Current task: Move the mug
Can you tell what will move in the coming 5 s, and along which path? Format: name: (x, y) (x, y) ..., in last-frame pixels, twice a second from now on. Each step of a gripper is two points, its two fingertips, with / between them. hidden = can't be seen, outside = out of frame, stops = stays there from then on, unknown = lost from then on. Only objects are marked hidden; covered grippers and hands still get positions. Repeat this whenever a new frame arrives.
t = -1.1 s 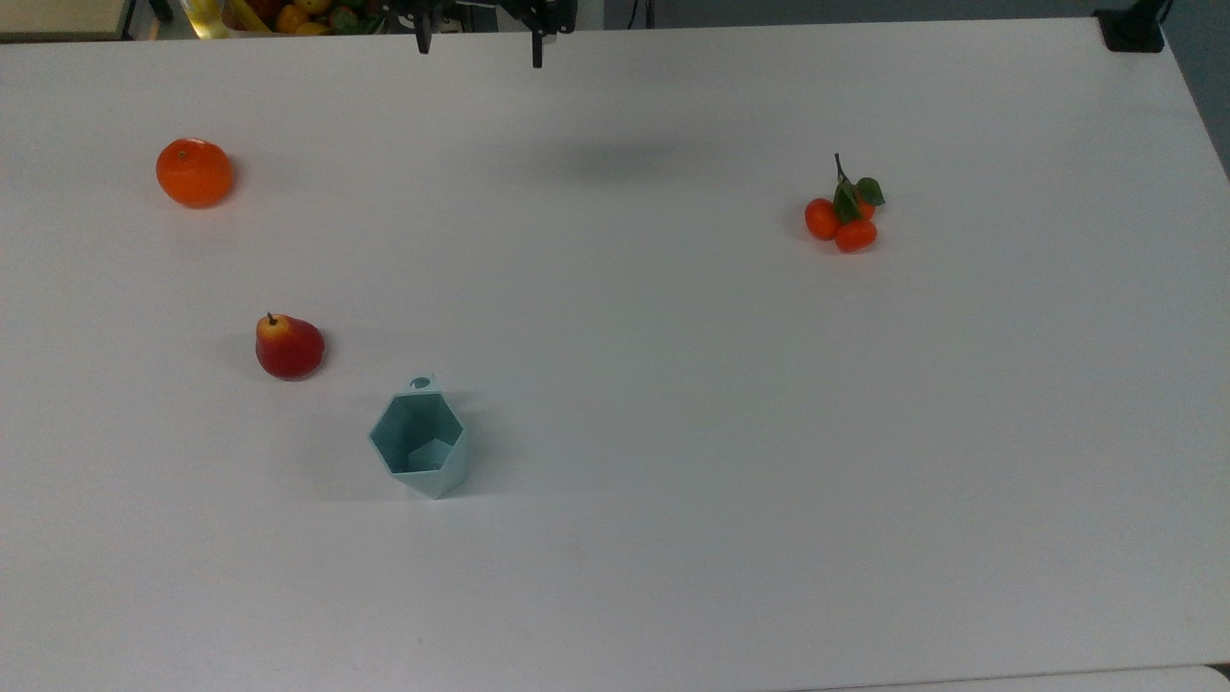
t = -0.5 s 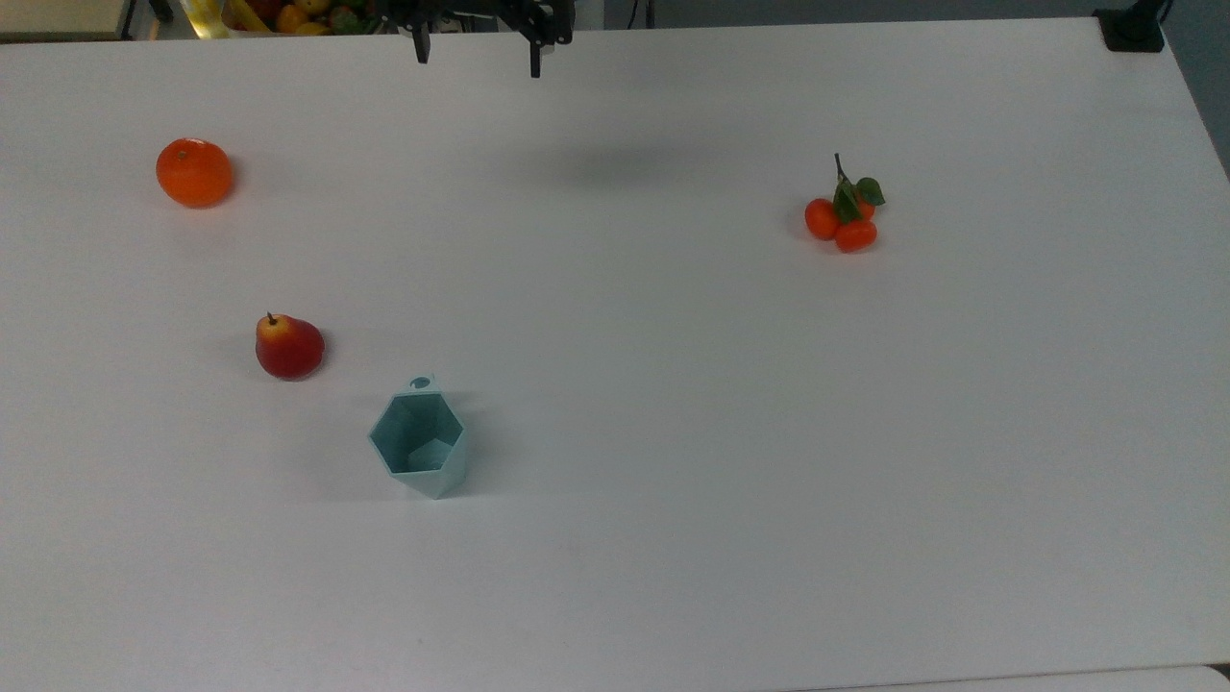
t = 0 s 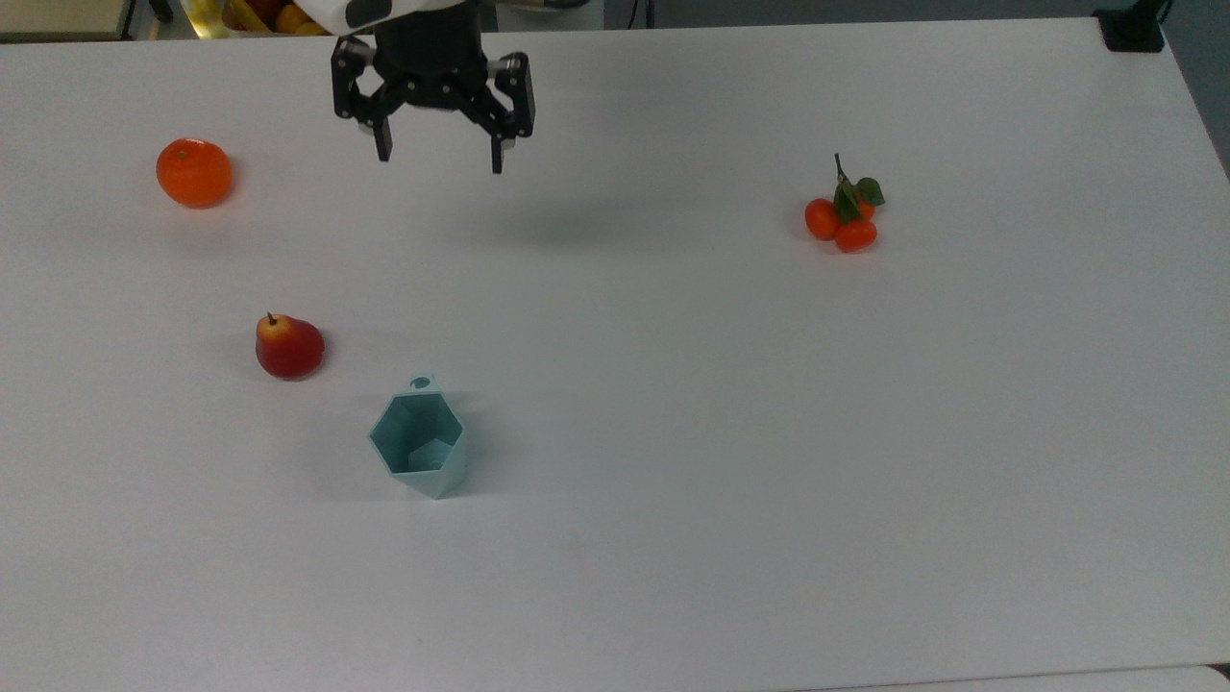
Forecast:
teal hexagonal mug: (421, 440) (421, 440) (421, 440) (421, 440) (418, 440) (412, 410) (448, 318) (507, 249) (531, 241) (539, 247) (540, 248)
gripper: (390, 156)/(491, 167) (376, 266)/(471, 277) (369, 339)/(460, 346) (381, 389)/(456, 394) (406, 402)/(430, 404) (402, 395)/(427, 397) (431, 282)/(456, 286) (507, 206)/(530, 210) (523, 208)/(545, 211) (509, 199)/(572, 209) (502, 150)/(590, 166)

